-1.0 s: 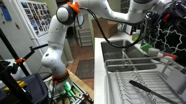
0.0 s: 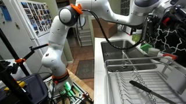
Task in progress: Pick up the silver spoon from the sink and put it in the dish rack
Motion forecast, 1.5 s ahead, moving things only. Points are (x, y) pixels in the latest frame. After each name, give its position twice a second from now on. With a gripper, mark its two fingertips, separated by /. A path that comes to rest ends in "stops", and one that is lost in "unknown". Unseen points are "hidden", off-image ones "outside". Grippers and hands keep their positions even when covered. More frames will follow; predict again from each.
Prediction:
gripper: outside outside outside/(178, 8) outside

